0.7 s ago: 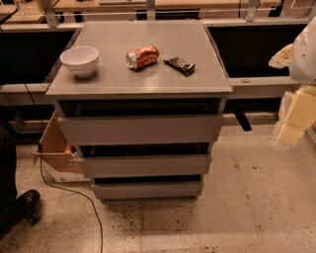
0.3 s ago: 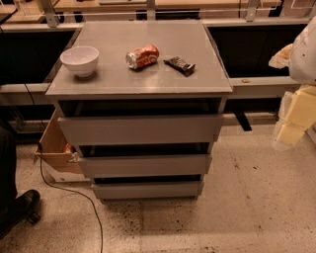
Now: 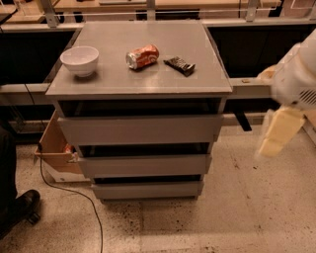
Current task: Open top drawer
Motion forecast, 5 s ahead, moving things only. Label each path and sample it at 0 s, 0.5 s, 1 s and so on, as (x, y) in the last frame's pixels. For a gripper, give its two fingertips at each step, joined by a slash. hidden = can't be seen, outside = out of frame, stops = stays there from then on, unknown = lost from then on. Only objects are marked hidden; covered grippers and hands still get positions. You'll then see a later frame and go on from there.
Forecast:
robot gripper with yellow fingers: (258, 78)/(262, 156) (227, 103)/(229, 172) (209, 112)/(209, 176) (198, 113)/(196, 173) (186, 114)/(182, 170) (186, 112)/(181, 167) (186, 111)/(180, 164) (186, 110)/(179, 159) (185, 108)/(178, 151) (183, 110)/(177, 144) (181, 115)/(177, 142)

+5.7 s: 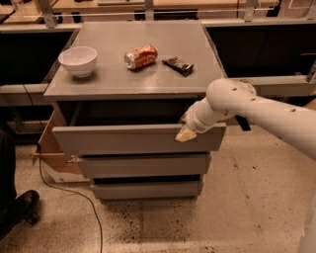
grey top drawer: (139, 129) (140, 130) (140, 131) (140, 134) (139, 142) (139, 147) (139, 151) (139, 154) (139, 155) stops
robot gripper with yellow fingers: (179, 122)/(178, 139) (179, 124)/(178, 140) (175, 125)/(174, 152) (172, 130)/(174, 177) (170, 144)/(177, 198) (172, 152)/(181, 210) (173, 159)/(186, 217) (173, 165)/(190, 223) (173, 168)/(195, 227) (172, 171)/(199, 228) (170, 173)/(202, 226)

